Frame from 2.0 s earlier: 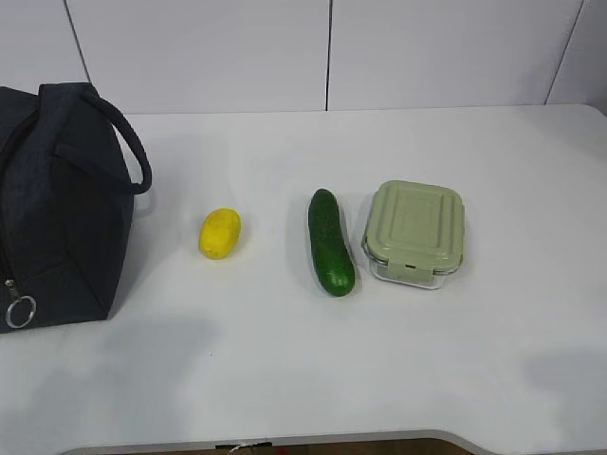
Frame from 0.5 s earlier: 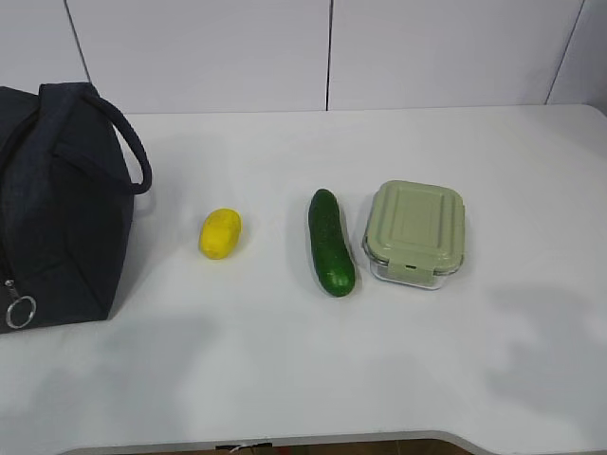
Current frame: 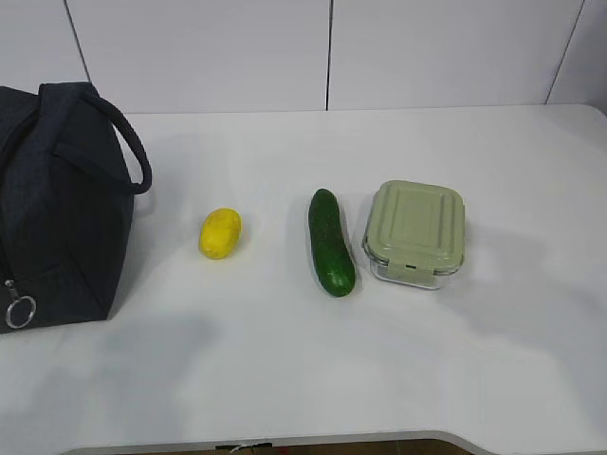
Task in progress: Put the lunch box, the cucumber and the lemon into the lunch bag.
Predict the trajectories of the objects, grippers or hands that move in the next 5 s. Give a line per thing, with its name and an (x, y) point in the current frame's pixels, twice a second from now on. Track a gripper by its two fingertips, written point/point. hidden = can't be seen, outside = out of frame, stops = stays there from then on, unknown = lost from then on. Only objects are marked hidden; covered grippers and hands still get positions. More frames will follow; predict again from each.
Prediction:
robot's right gripper: outside (536, 228)/(573, 249) (471, 176)/(489, 205) (497, 190)/(509, 221) (488, 195)/(508, 237) (474, 200)/(491, 240) (466, 209)/(481, 247) (462, 206)/(477, 243) (442, 212)/(458, 247) (437, 213)/(453, 248) (427, 213)/(443, 248)

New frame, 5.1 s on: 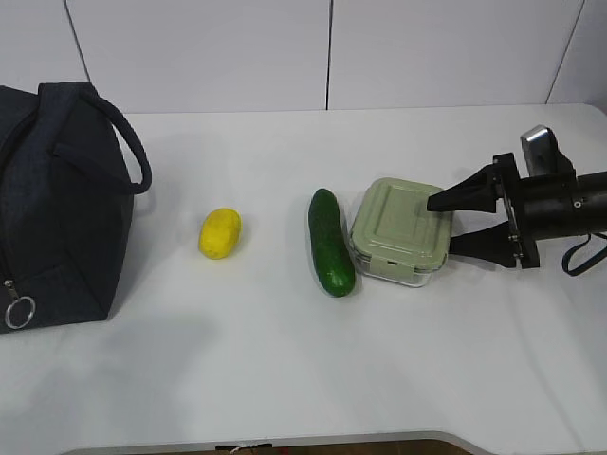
green-lidded glass lunch box: (402, 231) (400, 231) (400, 231) (390, 229) (386, 227) (385, 227) (383, 227) (378, 227) stops
green cucumber: (330, 243) (330, 243) (330, 243) (324, 243) (320, 243) (320, 243) (316, 242) (310, 242) (303, 240) (297, 239) (296, 239)
robot's right gripper: (427, 212)/(442, 248) (424, 214)/(438, 251) (423, 213)/(436, 251) (406, 219)/(421, 256) (407, 217)/(418, 248) (407, 217)/(419, 248) (408, 218)/(419, 248) (399, 223)/(411, 250) (399, 221)/(410, 245) stops

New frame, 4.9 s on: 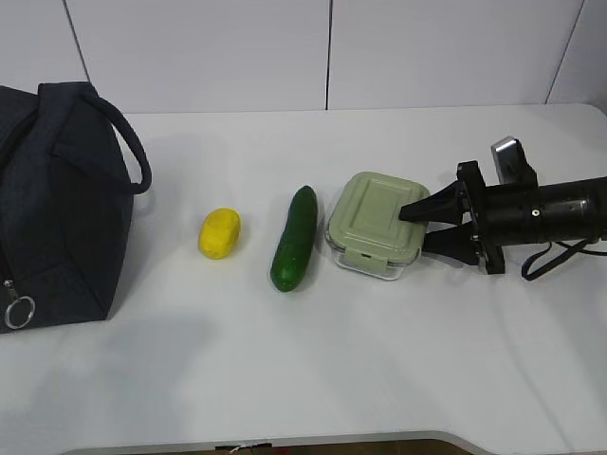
green-lidded glass lunch box: (377, 225) (376, 227) (376, 229) (376, 230) (377, 222) (377, 222) (379, 215) (381, 204) (379, 188) (358, 172) (331, 129)
robot's right gripper: (399, 221)/(409, 244) (398, 223)/(408, 246) (398, 225)/(408, 248) (398, 225)/(408, 248) (400, 219)/(411, 242) (400, 217)/(411, 240) (401, 217)/(412, 240) (404, 200)/(415, 224) (407, 179)/(418, 204) (383, 168)/(395, 194) (358, 123)/(369, 152)

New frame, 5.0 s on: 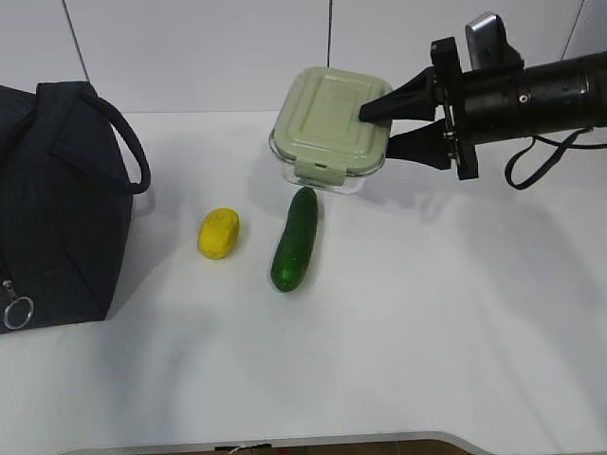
dark blue lunch bag: (62, 207) (60, 207) (79, 186) (82, 183) (101, 183) (106, 185) (95, 177) (97, 178) (102, 181) (107, 184) (108, 187)
green-lidded glass lunch box: (331, 129) (323, 121) (319, 121) (266, 104) (219, 83) (176, 61) (186, 123) (181, 145) (171, 153) (160, 161) (148, 170)
yellow lemon: (220, 233) (220, 233) (220, 233) (220, 233) (220, 233) (220, 233) (220, 233) (229, 232) (240, 231) (251, 230) (253, 229)
robot's left gripper: outside outside/(1, 155) (37, 127)/(38, 127) (39, 114)/(40, 114) (77, 117)/(78, 117) (87, 116)/(87, 116) (99, 106)/(99, 105) (135, 84)/(135, 83) (141, 81)/(141, 81) (146, 90)/(147, 89) (152, 103)/(153, 102)
robot's right gripper: (358, 123)/(369, 152) (349, 114)/(361, 144) (346, 114)/(357, 145) (301, 97)/(311, 132) (255, 75)/(264, 115) (217, 43)/(229, 86) (222, 118)/(233, 153) (197, 138)/(210, 172) (167, 130)/(183, 162) (159, 147)/(175, 177) (144, 154)/(161, 182)

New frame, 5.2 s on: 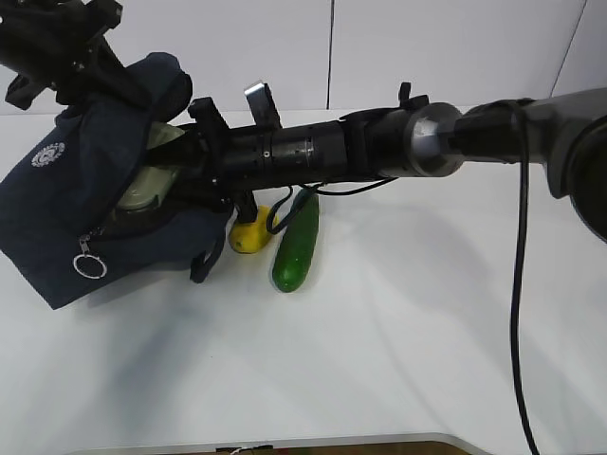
green-lidded glass lunch box: (142, 174) (137, 183) (136, 197) (134, 198) (127, 200) (119, 201) (115, 203) stops
robot's left gripper: (153, 104)/(153, 104) (152, 101)/(153, 101) (152, 102)/(152, 101) (144, 100)/(144, 100) (117, 112)/(117, 111) (89, 125)/(89, 125) (72, 143)/(73, 143) (67, 150)/(67, 150) stops
robot's right gripper: (141, 163)/(158, 190) (145, 172)/(163, 198) (141, 169)/(161, 199) (138, 170)/(157, 200) (144, 184)/(169, 208) (161, 170)/(192, 189) (246, 185)/(282, 194) (296, 202)/(337, 206) (295, 206)/(335, 212) (288, 211)/(326, 217) (289, 229)/(327, 233)

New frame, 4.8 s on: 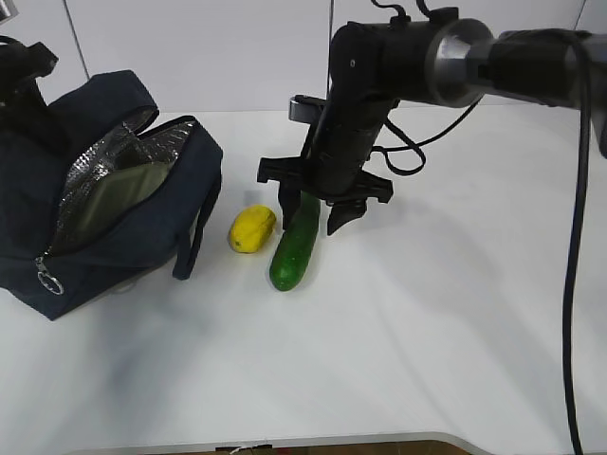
green cucumber: (296, 239) (299, 240) (298, 240) (298, 240) (298, 240) (301, 241) (308, 242) (296, 223) (267, 178) (218, 163) (169, 148)
robot's left gripper: (66, 151)/(67, 150) (66, 150)/(67, 150) (66, 150)/(67, 150) (66, 150)/(67, 150) (66, 150)/(67, 150) (66, 150)/(67, 150) (67, 150)/(67, 150) (67, 150)/(67, 150) (68, 148)/(68, 148) (77, 143)/(77, 142) (94, 128)/(95, 128)
robot's right gripper: (288, 225)/(326, 229) (286, 230)/(324, 233) (286, 229)/(324, 233) (285, 229)/(323, 234) (283, 230)/(321, 235) (286, 236)/(324, 240) (293, 239)/(321, 242) (295, 234)/(323, 235) (254, 179)/(282, 183) (157, 151)/(187, 169) (135, 147)/(161, 168)

